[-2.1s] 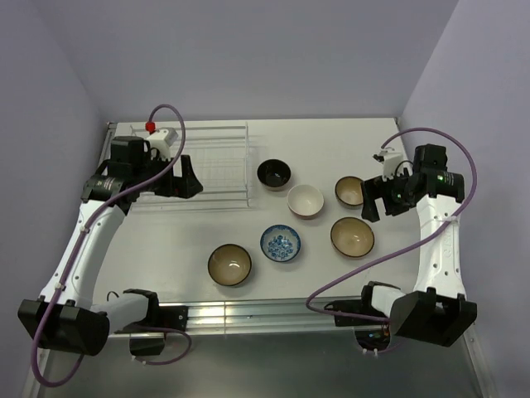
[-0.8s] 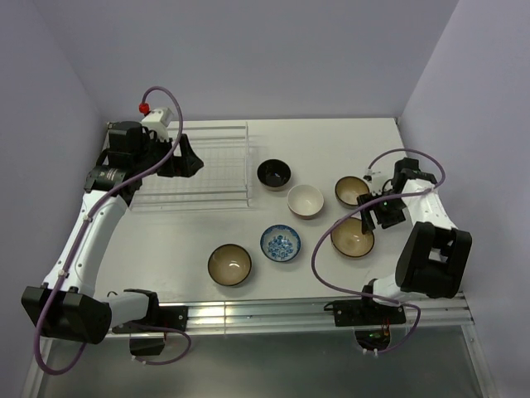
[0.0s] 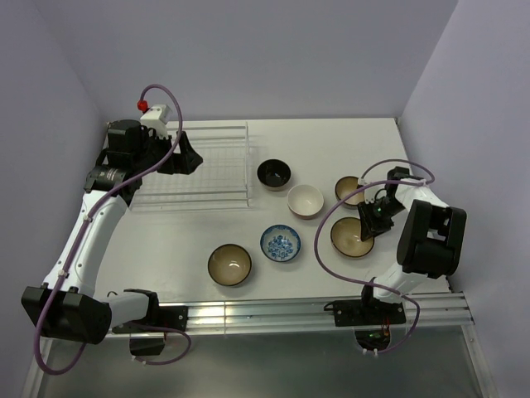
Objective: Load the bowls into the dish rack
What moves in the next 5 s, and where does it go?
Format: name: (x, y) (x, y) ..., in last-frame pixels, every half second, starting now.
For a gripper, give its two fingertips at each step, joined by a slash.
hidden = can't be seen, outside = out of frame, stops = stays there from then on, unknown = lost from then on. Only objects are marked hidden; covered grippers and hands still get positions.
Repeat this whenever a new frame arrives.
brown bowl with tan interior: (352, 237) (356, 228) (344, 189) (289, 148) (220, 143) (202, 150) (199, 151) (200, 153) (202, 154) (201, 156) (197, 158)
robot's left gripper: (178, 156)/(202, 159) (178, 158)/(202, 161) (181, 152)/(206, 156) (178, 139)/(198, 139) (170, 144)/(183, 137) (177, 156)/(187, 148) (181, 161)/(189, 152) (184, 161)/(193, 153) (187, 163)/(195, 155) (187, 163)/(194, 155) (182, 166)/(191, 156)
robot's right gripper: (362, 239)/(368, 238) (365, 241)/(367, 241) (369, 180)/(371, 180) (294, 143)/(296, 142) (227, 148)/(228, 148) (202, 156)/(204, 156) (202, 159)/(203, 160) (204, 161)/(205, 162) (205, 162)/(207, 163) (206, 163)/(207, 164) (199, 162)/(211, 165)

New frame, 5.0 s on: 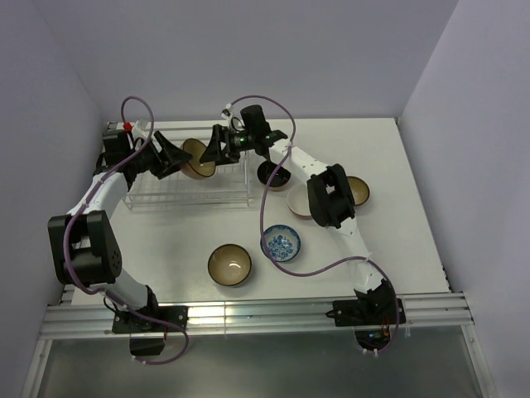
brown bowl with tan interior: (197, 158) (176, 154) (155, 147) (152, 146) (157, 146) (166, 146) (164, 148) stops
robot's left gripper: (182, 166)/(191, 156) (162, 159)/(176, 149) (143, 151)/(161, 143) (137, 150)/(157, 145) (146, 145)/(167, 146) (156, 141)/(177, 146) (147, 142)/(168, 148) (150, 140)/(170, 146) (152, 140)/(171, 147) (154, 141)/(174, 148) (158, 148)/(182, 159)
robot's right gripper: (199, 162)/(211, 165) (200, 163)/(214, 165) (204, 165)/(218, 167) (204, 166)/(218, 167) (206, 168)/(220, 168) (211, 168)/(227, 167) (213, 157)/(229, 155) (222, 143)/(238, 142) (235, 129)/(250, 130) (243, 125)/(257, 126) (246, 127)/(260, 129)

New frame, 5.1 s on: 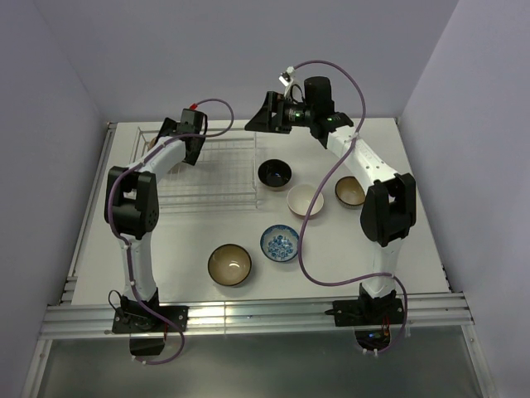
robot's left gripper: (158, 148)/(182, 159) (160, 150)/(184, 162) (169, 151)/(192, 163) (198, 149)/(204, 151) (203, 155)/(207, 156) (201, 156)/(205, 156) (190, 163)/(192, 163) (180, 156)/(181, 156) (177, 153)/(180, 154) (185, 132)/(195, 134) (186, 138)/(200, 141)
robot's right gripper: (246, 127)/(260, 129) (246, 129)/(261, 130) (248, 132)/(262, 133) (256, 136)/(269, 138) (254, 150)/(260, 152) (249, 161)/(255, 163) (250, 162)/(250, 162) (250, 162)/(250, 162) (249, 161)/(250, 162) (243, 158)/(255, 163) (245, 157)/(258, 163)

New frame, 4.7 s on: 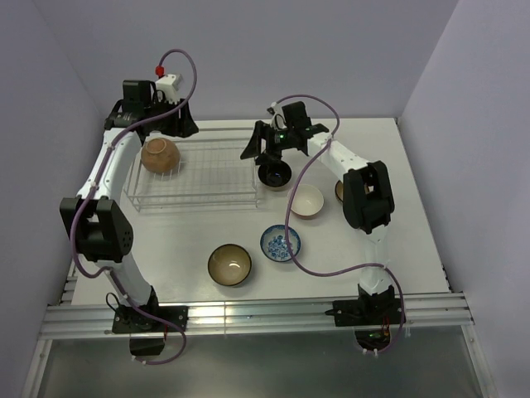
dark blue bowl with tan interior: (229, 265) (229, 265) (229, 265) (229, 265) (229, 265) (229, 264) (231, 257) (239, 183) (239, 155) (240, 151) (241, 150)
robot's left gripper: (186, 127)/(198, 129) (185, 140)/(199, 146) (213, 194)/(219, 212) (221, 223)/(223, 242) (225, 231)/(226, 249) (227, 247)/(227, 255) (231, 244)/(231, 244) (231, 174)/(231, 175) (224, 153)/(225, 153) (223, 149)/(224, 149) (225, 148)/(225, 148)
robot's right gripper: (242, 158)/(255, 163) (251, 154)/(267, 158) (302, 137)/(321, 138) (329, 152)/(354, 148) (331, 156)/(356, 154) (326, 160)/(349, 160) (323, 165)/(344, 167) (316, 158)/(335, 160) (269, 152)/(288, 150) (253, 142)/(267, 141) (254, 149)/(259, 148)

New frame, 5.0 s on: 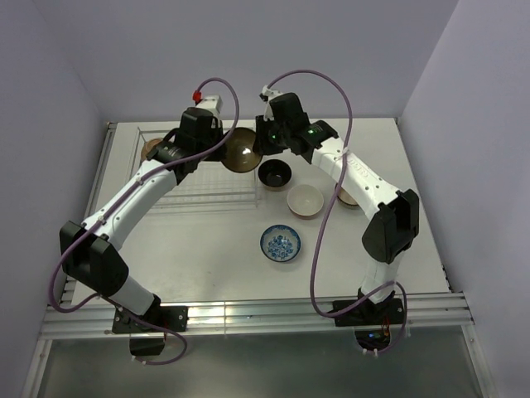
dark blue bowl with tan interior: (241, 150) (244, 152) (239, 145) (234, 142) (232, 145) (231, 146) (230, 147) (222, 150) (208, 148) (191, 146) (182, 146)
robot's left gripper: (225, 148)/(225, 148) (210, 138)/(233, 137) (213, 149)/(227, 146) (216, 155)/(227, 149) (215, 153)/(225, 146) (214, 154)/(225, 146) (214, 154)/(223, 147) (206, 157)/(216, 147) (193, 156)/(207, 145) (176, 150)/(194, 141) (168, 151)/(189, 145)
robot's right gripper: (254, 149)/(258, 148) (257, 154)/(258, 154) (247, 144)/(248, 144) (239, 146)/(240, 146) (235, 149)/(236, 149) (236, 150)/(237, 150) (235, 150)/(236, 150) (225, 152)/(239, 152) (227, 147)/(243, 148) (237, 149)/(255, 150) (244, 157)/(257, 158)

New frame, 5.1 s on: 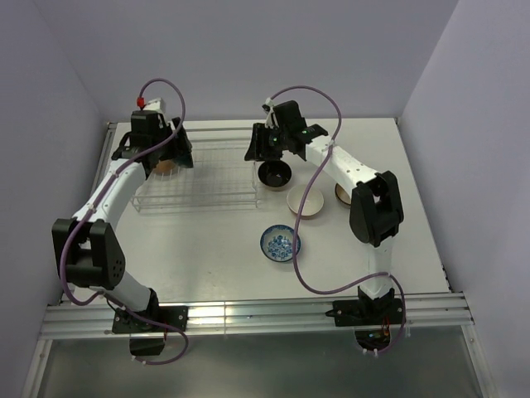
dark blue bowl with tan interior: (180, 147) (178, 148) (183, 146) (187, 147) (192, 145) (197, 146) (198, 147) (200, 151) (201, 156) (199, 158) (197, 158)
robot's left gripper: (169, 150)/(190, 145) (168, 148)/(191, 145) (172, 144)/(195, 147) (179, 142)/(201, 148) (183, 140)/(204, 146) (188, 142)/(207, 150) (188, 141)/(208, 150) (189, 148)/(212, 159) (193, 154)/(217, 167) (204, 150)/(221, 157) (206, 169)/(209, 169)

